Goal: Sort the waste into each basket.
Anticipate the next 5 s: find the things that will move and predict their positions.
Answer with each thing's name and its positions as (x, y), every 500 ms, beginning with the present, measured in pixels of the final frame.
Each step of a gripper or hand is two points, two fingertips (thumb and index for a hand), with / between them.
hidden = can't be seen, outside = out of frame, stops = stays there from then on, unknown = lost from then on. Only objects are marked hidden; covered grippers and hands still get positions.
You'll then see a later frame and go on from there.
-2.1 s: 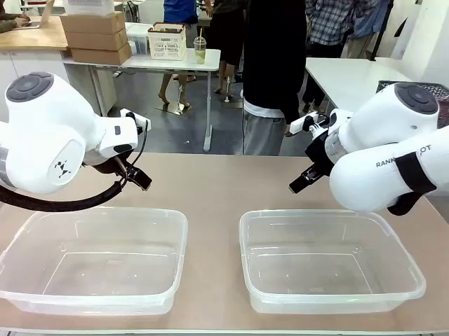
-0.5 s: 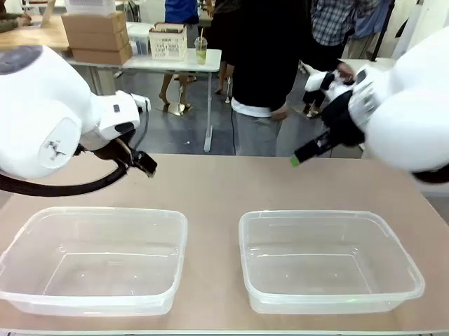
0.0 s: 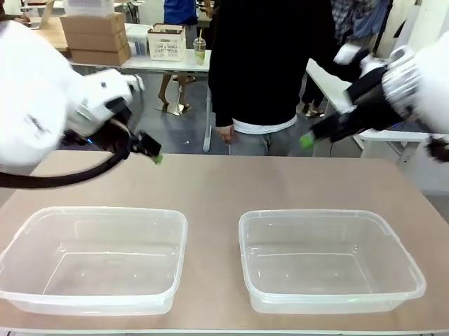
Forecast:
dark gray perforated basket: (408, 112) (378, 143) (369, 164) (366, 178) stops
crushed red can: hidden (365, 140) (362, 154) (360, 167) (360, 167) (360, 167) (356, 164) hidden hidden hidden hidden
crushed red can: hidden (377, 164) (366, 174) (354, 183) (354, 183) (354, 183) (354, 182) (353, 178) (351, 175) (351, 171) hidden
clear plastic cup: hidden (370, 154) (363, 169) (356, 185) (356, 185) (356, 185) (356, 184) stops
small plastic bottle with pink label: hidden (349, 136) (345, 149) (341, 162) (341, 162) (341, 162) (341, 164) stops
large clear plastic bottle: hidden (375, 161) (372, 175) (368, 189) stops
hand on the left: (231, 140)/(227, 144) (229, 146)/(226, 151) (233, 150)/(229, 155) (238, 153)/(232, 158) outside (364, 177)/(358, 188) (363, 167)/(354, 176) (359, 162)/(349, 168) (355, 162)/(347, 168) outside outside
hand on the right: outside (369, 118)/(380, 116) (370, 125)/(382, 125) (370, 135)/(381, 139) (364, 154)/(371, 163) (363, 167)/(373, 180) (364, 171)/(375, 177) (365, 176)/(379, 177) (368, 176)/(385, 179) outside outside
robot's left gripper: (158, 161)/(129, 154) (73, 73)/(59, 106) (91, 84)/(73, 114) (98, 123)/(69, 145) (14, 200)/outside (17, 201)/outside (24, 208)/outside (22, 222)/outside (25, 221)/outside (25, 254)/(10, 256) (18, 245)/(17, 245)
robot's right gripper: (328, 141)/(302, 146) (431, 126)/(435, 94) (419, 129)/(420, 98) (377, 136)/(370, 109) (219, 231)/(184, 226) (214, 230)/(178, 224) (202, 233)/(159, 220) (210, 248)/(166, 240) (208, 248)/(164, 241) (205, 253)/(177, 250) (188, 257)/(187, 257)

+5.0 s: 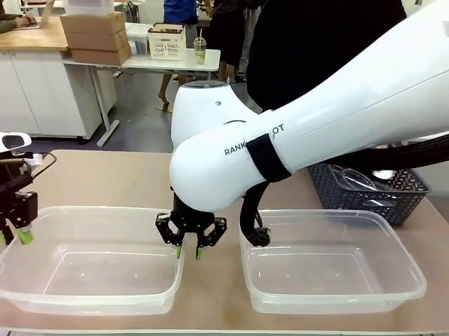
clear plastic bin: (95, 260) (108, 237) (120, 213) (130, 194) (151, 188) (192, 185) (226, 187) (220, 184) stops
crushed red can: hidden hidden hidden (346, 154) (352, 161) (350, 161) (343, 157) (342, 157) (313, 112) (251, 144) (254, 197)
crushed red can: hidden hidden hidden (359, 158) (362, 165) (359, 169) (357, 169) (366, 170) (366, 176) stops
hand on the left: outside outside outside (338, 141)/(331, 154) (355, 157)/(345, 164) (356, 158)/(347, 164) (345, 145)/(339, 153) (337, 136)/(333, 146) outside (258, 118)/(242, 139) outside
hand on the right: outside outside outside (361, 148)/(373, 172) (363, 154)/(378, 167) (360, 144)/(373, 155) (355, 137)/(365, 152) (342, 149)/(356, 169) (349, 153)/(365, 164) (354, 153)/(367, 168) outside
robot's left gripper: (18, 245)/(17, 245) (25, 244)/(21, 244) (36, 208)/(32, 209) (67, 156)/(65, 157) (72, 163)/(68, 164) (138, 165)/(135, 166) (157, 164)/(154, 165) (153, 161)/(150, 162) stops
robot's right gripper: (188, 257)/(187, 257) (182, 252)/(181, 252) (193, 237)/(191, 237) (236, 197)/(234, 197) (236, 195)/(235, 195) (290, 177)/(288, 177) (303, 184)/(302, 184) (295, 183)/(294, 183) stops

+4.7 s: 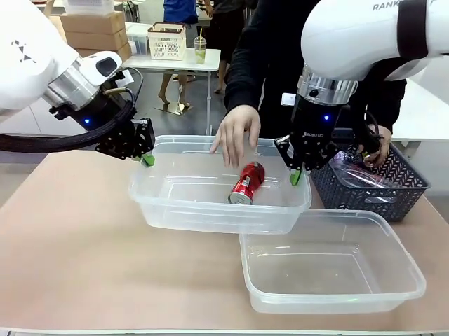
clear plastic bin: (220, 184) (220, 184) (220, 184) (220, 184) (220, 184) (220, 184) (220, 184) (218, 180) (214, 170) (210, 160) (206, 149)
crushed red can: (247, 184) (259, 206) (261, 211) (260, 211) (260, 213) (260, 213) (260, 213) (257, 208) (251, 197) (244, 184) (237, 172)
crushed black can: (361, 154) hidden hidden (229, 185) (222, 186) (224, 186) (227, 186) (225, 181) (220, 171) (216, 161) (211, 150)
crushed red can: (366, 176) (366, 176) (367, 175) (367, 174) (222, 71) (206, 142) (180, 201) (175, 202) (173, 191) (171, 178) (168, 166)
hand on the left: (253, 147)/(236, 166) outside outside (246, 133)/(222, 151) (249, 81)/(238, 101) (241, 96)/(216, 109) (223, 128)/(208, 132) (195, 114)/(195, 139) (182, 108)/(188, 141) (172, 108)/(182, 141) (163, 108)/(175, 142)
hand on the right: (359, 150)/(368, 163) outside outside (358, 170)/(368, 176) (365, 116)/(369, 126) (366, 109)/(366, 121) (366, 107)/(367, 119) outside outside outside (257, 119)/(242, 146)
robot's left gripper: (153, 162)/(150, 163) (153, 162)/(150, 163) (153, 162)/(150, 163) (153, 162)/(150, 163) (153, 162)/(150, 163) (153, 162)/(150, 163) (153, 162)/(150, 163) (152, 162)/(149, 163) (148, 129)/(145, 130) stops
robot's right gripper: (296, 183)/(295, 183) (296, 183)/(295, 183) (296, 183)/(295, 183) (296, 183)/(295, 183) (296, 183)/(295, 183) (296, 183)/(295, 183) (296, 183)/(295, 183) (295, 181)/(293, 181) (272, 147)/(271, 147) stops

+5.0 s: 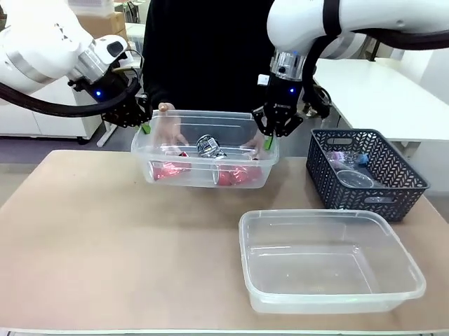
clear plastic bin: (206, 149) (206, 148) (206, 148) (207, 148) (208, 149) (208, 149) (203, 148) (184, 140) (165, 132) (76, 160) (74, 167)
crushed red can: (237, 172) (237, 171) (238, 171) (238, 171) (240, 171) (240, 172) (238, 173) hidden hidden (66, 179) (64, 186)
crushed black can: (211, 150) (210, 148) (211, 149) (211, 149) (212, 150) (212, 151) (210, 151) hidden hidden (86, 168) (94, 169)
crushed red can: (168, 166) (169, 165) (170, 165) (171, 165) (173, 166) (173, 168) (172, 168) hidden hidden (76, 155) (79, 155)
hand on the left: (163, 108)/(175, 142) (162, 107)/(175, 141) (164, 108)/(175, 142) (166, 109)/(175, 143) (167, 110)/(176, 144) (167, 111)/(177, 144) (166, 111)/(175, 144) outside outside (114, 116)/(109, 127) outside
hand on the right: (257, 119)/(242, 146) (257, 118)/(242, 146) (261, 117)/(243, 146) (265, 115)/(243, 146) (268, 115)/(245, 146) (268, 116)/(244, 147) (261, 114)/(239, 147) (239, 108)/(226, 145) (217, 102)/(213, 144) (237, 126)/(244, 140) (248, 126)/(242, 130)
robot's left gripper: (150, 131)/(147, 132) (150, 131)/(147, 132) (155, 127)/(140, 131) (160, 112)/(140, 118) (160, 107)/(132, 114) (160, 106)/(132, 113) (162, 108)/(133, 116) (207, 178)/(178, 182) (213, 174)/(181, 183) (263, 217)/(227, 227) (247, 236)/(239, 236)
robot's right gripper: (269, 148)/(268, 147) (269, 148)/(268, 147) (274, 147)/(263, 145) (279, 132)/(260, 127) (286, 126)/(258, 119) (286, 125)/(258, 118) (294, 123)/(266, 112) (392, 185)/(355, 187) (400, 200)/(362, 205) (423, 236)/(382, 240) (402, 247)/(377, 248)

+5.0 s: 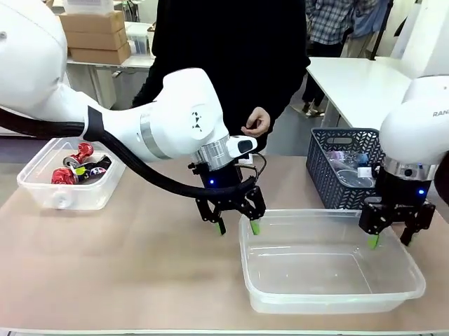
clear plastic bin: (328, 262) (326, 260) (323, 255) (313, 235) (277, 211) (240, 191) (227, 184) stops
clear plastic cup: (356, 181) (356, 181) (356, 180) (356, 175) hidden (349, 171) (347, 165) (345, 155) hidden hidden (219, 163)
small plastic bottle with pink label: (342, 160) (342, 160) (342, 160) (349, 157) hidden (348, 162) (347, 161) (347, 158) (337, 140) (339, 151) (329, 131)
large clear plastic bottle: (363, 186) (363, 186) (363, 186) (363, 186) (363, 186) (363, 183) (360, 182) (358, 182) (342, 179) stops
hand on the left: outside outside outside (354, 161)/(347, 170) (343, 150)/(336, 160) (346, 153)/(340, 163) (352, 145)/(349, 156) (351, 129)/(353, 141) (303, 98)/(302, 123) (268, 125)/(244, 145) (263, 113)/(244, 132)
hand on the right: (248, 126)/(242, 130) (299, 130)/(308, 134) (341, 135)/(361, 141) (352, 142)/(363, 160) outside (354, 150)/(366, 169) (357, 157)/(374, 174) (361, 168)/(388, 182) (363, 112)/(377, 111) (349, 141)/(359, 145) (341, 158)/(347, 165)
robot's left gripper: (247, 236)/(239, 236) (237, 239)/(236, 239) (243, 238)/(240, 238) (231, 209)/(228, 209) (197, 169)/(194, 169) (161, 156)/(158, 157) stops
robot's right gripper: (402, 247)/(377, 248) (393, 250)/(378, 251) (381, 248)/(379, 248) (381, 232)/(380, 232) (355, 223)/(353, 223) (310, 190)/(308, 189) (294, 182)/(293, 182) stops

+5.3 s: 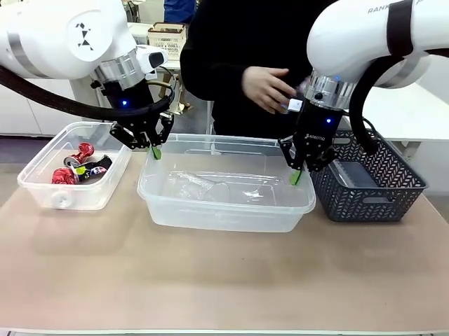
clear plastic bin: (226, 183) (226, 183) (226, 183) (226, 183) (226, 183) (226, 183) (220, 170) (216, 163) (215, 165) (214, 164) (218, 156)
clear plastic cup: (199, 189) (191, 188) (184, 188) (182, 188) (181, 188) (179, 185) (176, 169) (175, 160) (175, 161) (174, 160) (177, 153)
small plastic bottle with pink label: (312, 91) (239, 145) (234, 182) (232, 182) (232, 173) (232, 173) (227, 160) (224, 155) (223, 158) (222, 157) (226, 149)
large clear plastic bottle: (342, 179) (342, 179) (272, 119) (252, 137) (244, 174) (244, 188) (238, 172) (232, 164) (229, 167) (228, 166) (232, 158)
hand on the left: (288, 71)/(295, 94) (235, 133)/(229, 147) (259, 89)/(249, 122) (247, 80)/(242, 108) (226, 80)/(230, 96) (183, 104)/(196, 134) (172, 109)/(187, 148) (174, 114)/(187, 149) (175, 123)/(186, 153) (174, 122)/(185, 152) (178, 117)/(187, 148)
hand on the right: outside (337, 165)/(352, 178) (286, 88)/(286, 118) (273, 87)/(271, 111) (269, 105)/(268, 116) (266, 111)/(264, 138) (265, 113)/(261, 150) (261, 120)/(254, 153) (259, 128)/(251, 155) (258, 127)/(250, 154) (262, 120)/(257, 148)
robot's left gripper: (158, 156)/(155, 156) (158, 156)/(155, 156) (158, 156)/(155, 156) (158, 156)/(155, 156) (158, 156)/(155, 156) (158, 156)/(155, 156) (157, 151)/(154, 152) (158, 140)/(156, 141) (160, 144)/(157, 144) (164, 142)/(152, 144) (171, 125)/(151, 127)
robot's right gripper: (295, 183)/(294, 183) (295, 183)/(294, 183) (295, 183)/(294, 183) (295, 183)/(294, 183) (295, 183)/(294, 183) (295, 183)/(294, 183) (292, 178)/(291, 178) (273, 161)/(272, 161) (274, 164)/(273, 164) (278, 165)/(270, 163) (283, 141)/(268, 136)

